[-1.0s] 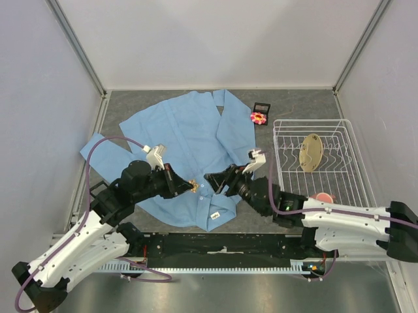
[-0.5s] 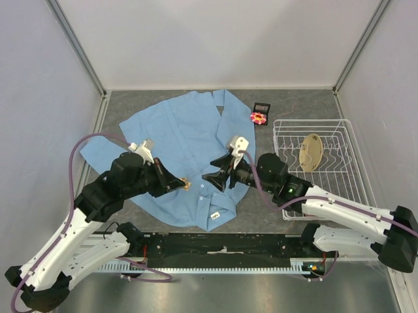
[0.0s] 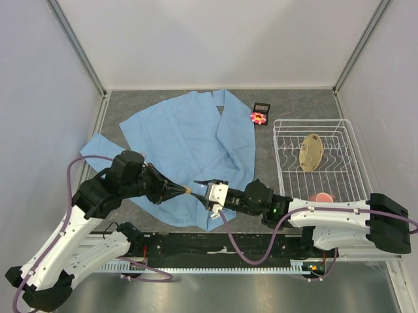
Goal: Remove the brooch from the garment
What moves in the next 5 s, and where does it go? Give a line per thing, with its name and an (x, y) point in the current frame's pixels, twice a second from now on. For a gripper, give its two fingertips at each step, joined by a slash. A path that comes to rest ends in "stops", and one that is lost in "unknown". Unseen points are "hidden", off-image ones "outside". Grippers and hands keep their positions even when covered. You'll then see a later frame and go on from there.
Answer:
small gold brooch: (188, 190) (187, 191) (187, 191) (187, 191) (186, 190) (175, 185) (143, 189) (116, 200) (109, 201) (107, 203) (105, 204)
robot's left gripper: (185, 189)/(185, 189) (185, 190)/(185, 190) (184, 190)/(184, 190) (183, 190)/(183, 190) (183, 190)/(183, 190) (161, 180)/(173, 168) (177, 150)/(192, 156) (188, 154)/(198, 165) (197, 156)/(206, 167) (202, 158)/(210, 168) (204, 159)/(212, 170)
robot's right gripper: (191, 192)/(193, 182) (188, 192)/(189, 188) (188, 191)/(189, 188) (189, 192)/(190, 189) (188, 191)/(188, 191) (190, 184)/(190, 184) (144, 198)/(144, 198) (120, 205)/(120, 205) (115, 203)/(115, 203) (112, 205)/(112, 205) (109, 206)/(109, 206)

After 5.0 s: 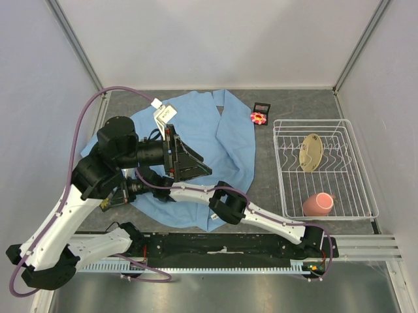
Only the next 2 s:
robot's left gripper: (204, 159)/(212, 170) (206, 159)/(213, 170) (206, 159)/(214, 170) (203, 149)/(212, 160) (170, 138)/(185, 146)
robot's right gripper: (109, 206)/(109, 206) (109, 203)/(109, 203) (111, 202)/(114, 201) (128, 188)/(132, 187) (209, 179)/(220, 176)

